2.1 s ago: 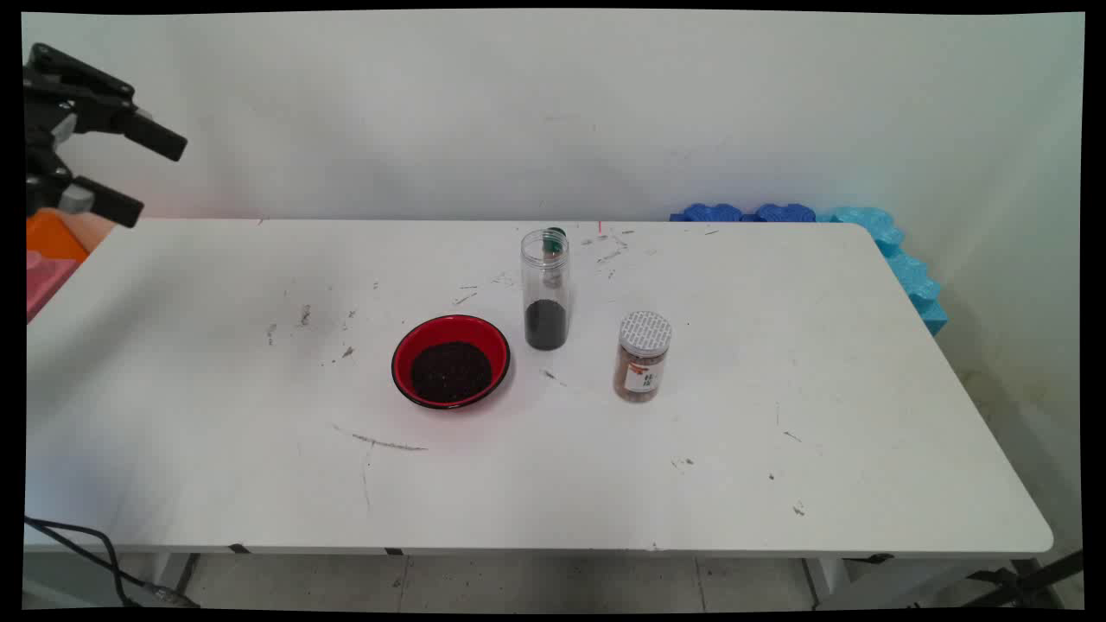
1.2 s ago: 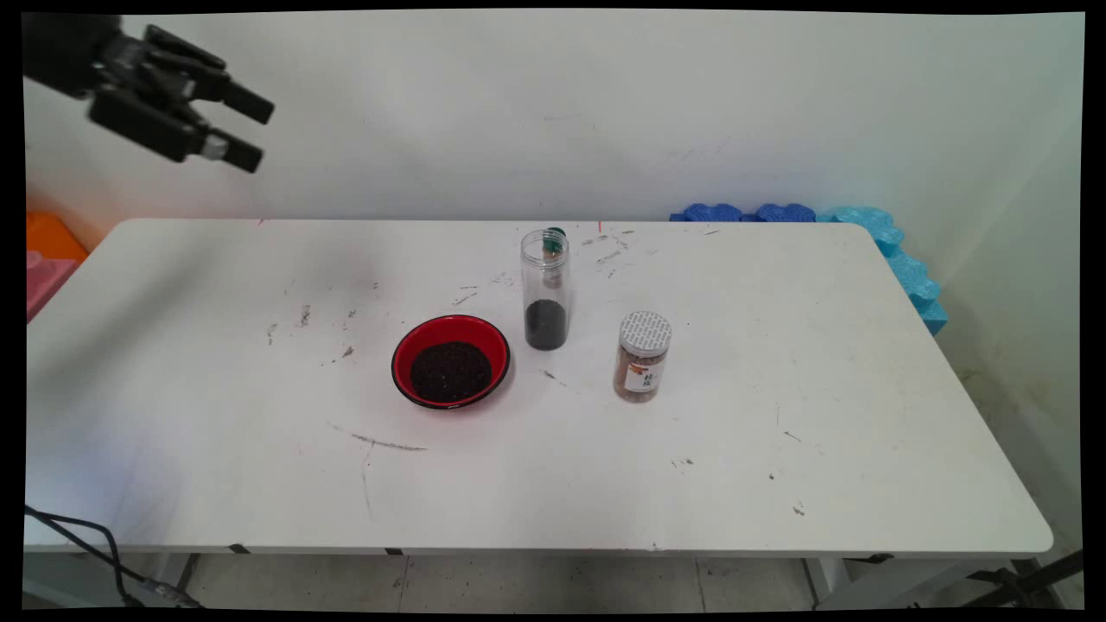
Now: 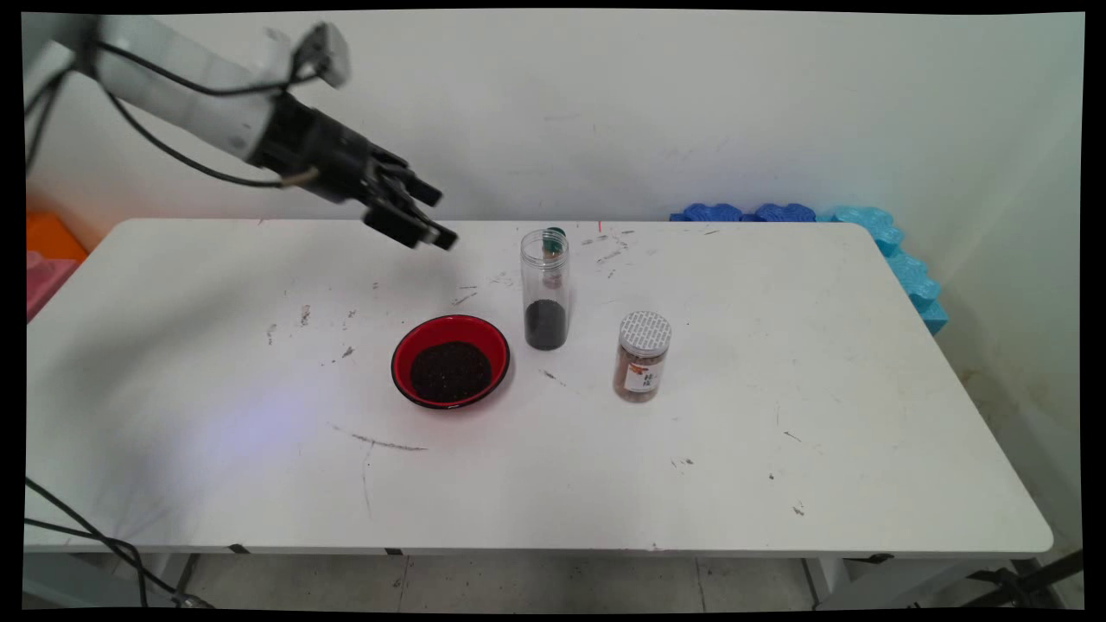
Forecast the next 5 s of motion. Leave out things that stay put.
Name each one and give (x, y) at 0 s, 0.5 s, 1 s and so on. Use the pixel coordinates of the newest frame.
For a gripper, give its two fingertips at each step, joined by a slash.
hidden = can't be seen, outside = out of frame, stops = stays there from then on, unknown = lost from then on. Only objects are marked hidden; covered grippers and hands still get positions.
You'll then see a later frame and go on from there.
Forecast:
clear plastic jar: (546, 290) (546, 290) (546, 290) (546, 290) (546, 289) (546, 287) (545, 271) (535, 242) (498, 217) (435, 231) (374, 279)
black two-finger gripper: (454, 240)/(439, 197) (505, 270)/(488, 226) (532, 287)/(515, 244) (538, 286)/(523, 248) (544, 286)/(530, 252) (549, 284)/(537, 254) (548, 266)/(536, 235) (537, 234)/(523, 201) (493, 207)/(480, 170) (417, 217)/(414, 178) (352, 265)/(358, 222)

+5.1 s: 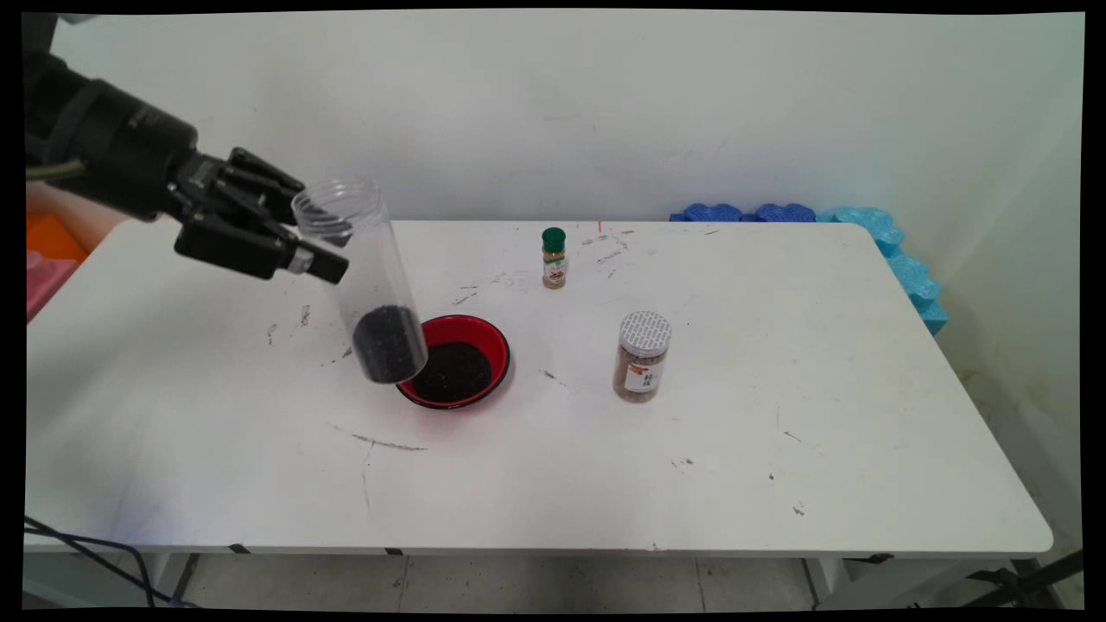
clear plastic jar: (366, 285) (365, 321) (375, 351) (390, 377) (401, 390) (412, 399) (426, 395) (440, 383) (451, 368) (461, 353) (472, 338)
black two-finger gripper: (344, 271)/(351, 228) (347, 309)/(351, 269) (362, 340)/(363, 303) (383, 358)/(377, 329) (395, 357)/(388, 341) (406, 354)/(397, 354) (418, 342)/(402, 364) (429, 325)/(407, 361) (437, 308)/(413, 355) (443, 293)/(420, 347) (452, 281)/(430, 338)

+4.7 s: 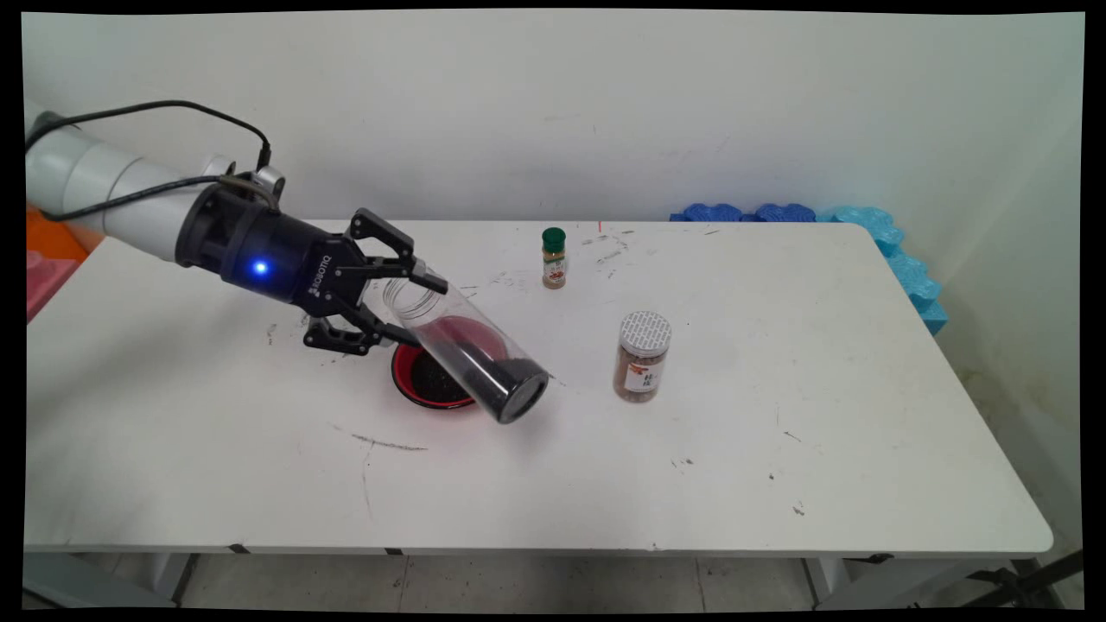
clear plastic jar: (465, 347) (476, 333) (480, 327) (482, 322) (481, 311) (487, 298) (497, 293) (506, 288) (509, 284) (510, 280) (511, 273)
black two-finger gripper: (446, 289)/(423, 344) (456, 277)/(433, 336) (456, 276)/(435, 335) (456, 276)/(435, 335) (453, 269)/(435, 328) (458, 261)/(444, 317) (467, 259)/(454, 314) (475, 255)/(464, 312) (477, 253)/(468, 310) stops

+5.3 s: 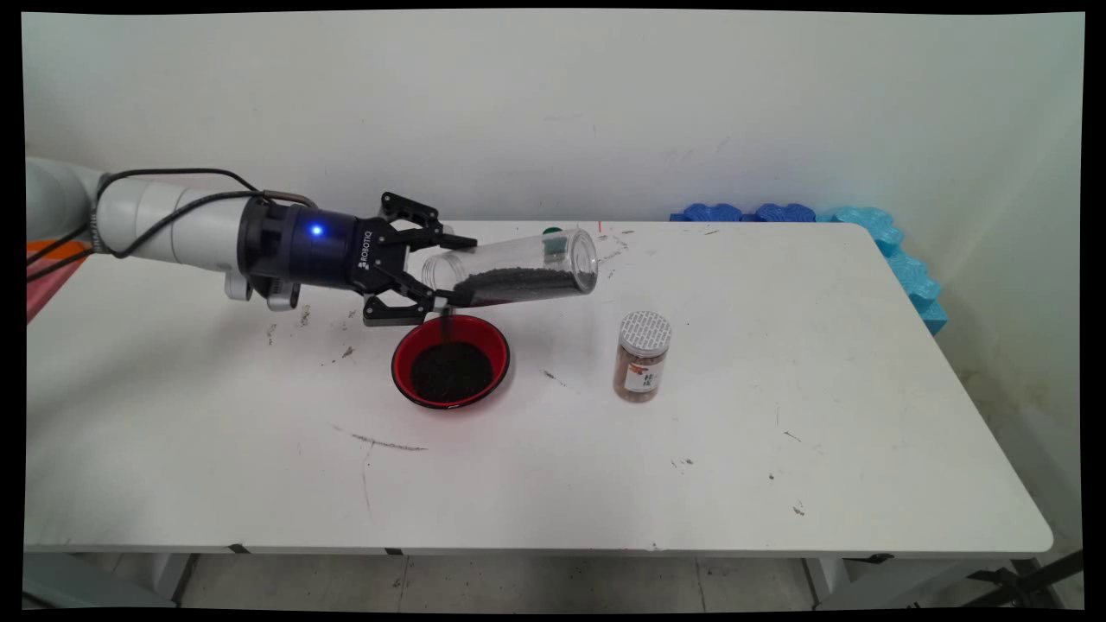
clear plastic jar: (512, 270) (512, 266) (513, 263) (515, 261) (517, 259) (517, 255) (517, 242) (517, 228) (515, 220) (513, 212) (510, 204)
black two-finger gripper: (477, 242)/(472, 299) (475, 238)/(472, 297) (477, 237)/(473, 294) (479, 235)/(474, 292) (480, 232)/(475, 290) (480, 228)/(473, 287) (479, 216)/(473, 277) (478, 205)/(473, 267) (475, 199)/(471, 262) (472, 194)/(468, 256) (468, 187)/(465, 249)

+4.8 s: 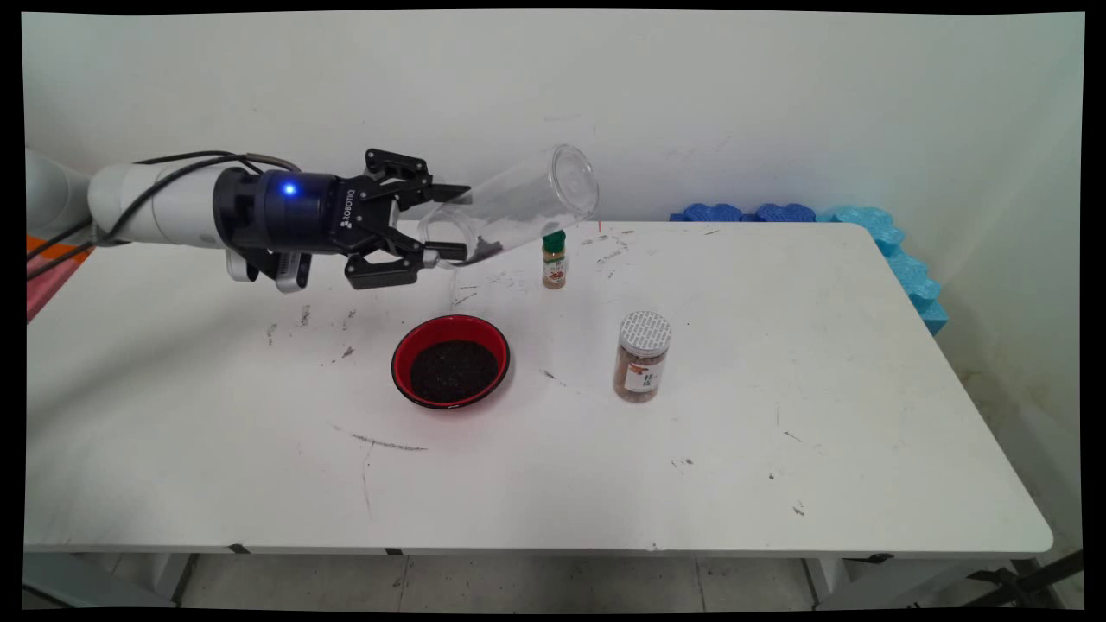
clear plastic jar: (512, 207) (507, 198) (503, 190) (500, 166) (497, 155) (494, 158) (493, 177) (490, 210) (486, 260) (479, 301) (477, 315)
black two-finger gripper: (470, 190)/(467, 252) (466, 183)/(463, 245) (462, 175)/(460, 238) (456, 153)/(457, 217) (452, 143)/(455, 207) (450, 147)/(453, 211) (453, 161)/(453, 225) (454, 188)/(450, 251) (453, 226)/(444, 287) (453, 254)/(438, 311) (456, 260)/(436, 313)

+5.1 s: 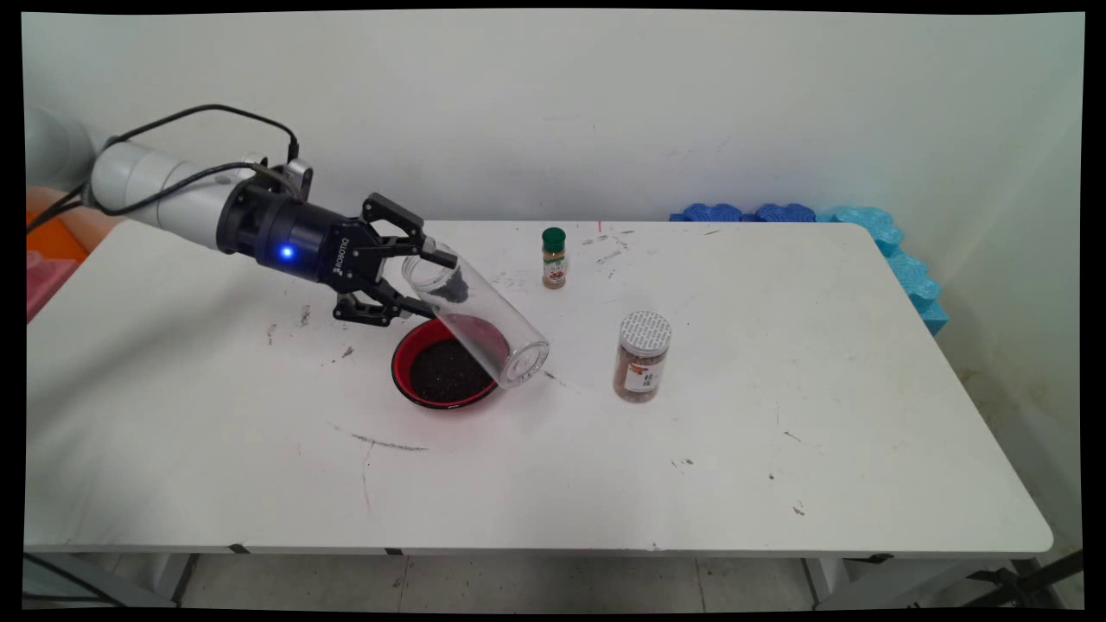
clear plastic jar: (477, 316) (477, 308) (477, 294) (482, 271) (486, 254) (488, 244) (490, 234) (503, 235) (520, 239) (536, 243) (551, 264)
black two-finger gripper: (456, 261)/(435, 313) (460, 257)/(439, 297) (461, 247)/(444, 273) (468, 231)/(454, 242) (473, 221)/(462, 218) (477, 222)/(467, 205) (481, 223)/(472, 192) (496, 226)/(487, 192) (514, 231)/(504, 198) (533, 236)/(522, 204) (551, 256)/(541, 225)

